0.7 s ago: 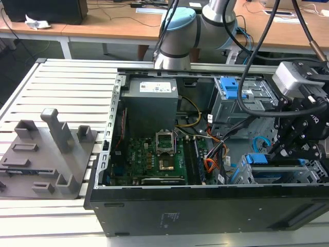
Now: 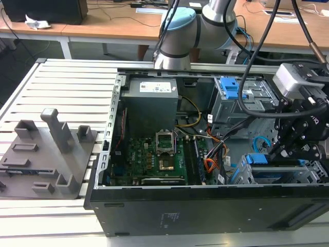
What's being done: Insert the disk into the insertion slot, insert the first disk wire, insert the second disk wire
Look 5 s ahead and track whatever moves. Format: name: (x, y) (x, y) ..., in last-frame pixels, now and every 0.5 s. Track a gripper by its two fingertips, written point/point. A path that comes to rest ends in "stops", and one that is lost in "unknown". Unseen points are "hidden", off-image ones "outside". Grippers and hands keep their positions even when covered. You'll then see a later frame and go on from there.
gripper: (273, 151)/(274, 154) (273, 151)/(275, 154) (275, 149)/(277, 151) (275, 148)/(277, 150) (275, 147)/(277, 150) (276, 147)/(277, 150) (275, 147)/(276, 150) (274, 148)/(276, 151) (274, 149)/(276, 152) (276, 144)/(279, 150) (282, 138)/(284, 140)

